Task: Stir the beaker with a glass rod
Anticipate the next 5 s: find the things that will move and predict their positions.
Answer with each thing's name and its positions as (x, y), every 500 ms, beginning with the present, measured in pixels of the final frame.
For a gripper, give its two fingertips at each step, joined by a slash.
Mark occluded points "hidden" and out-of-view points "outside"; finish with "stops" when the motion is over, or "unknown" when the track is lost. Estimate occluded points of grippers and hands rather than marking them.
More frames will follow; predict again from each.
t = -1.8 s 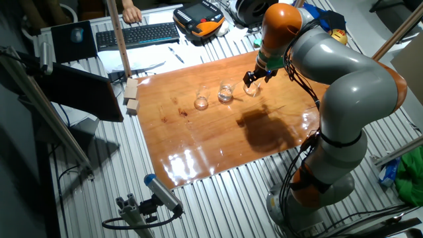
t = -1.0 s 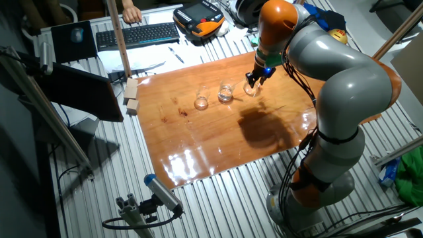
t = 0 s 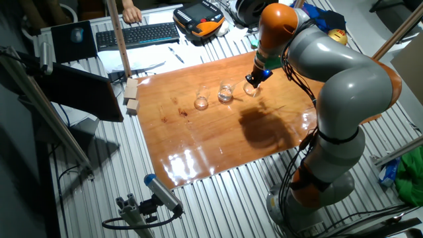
gripper: (254, 87)/(254, 87) (253, 86)/(253, 86) (250, 84)/(250, 84) (249, 83)/(249, 83) (248, 82)/(248, 82) stops

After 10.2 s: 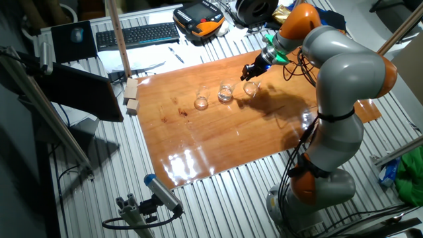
gripper: (241, 80)/(245, 80) (241, 80)/(245, 81) (242, 80)/(243, 81) (242, 80)/(243, 80) (242, 79)/(243, 79) (240, 79)/(242, 79) (236, 77)/(238, 77) (235, 78)/(237, 77) (232, 77)/(234, 76) stops

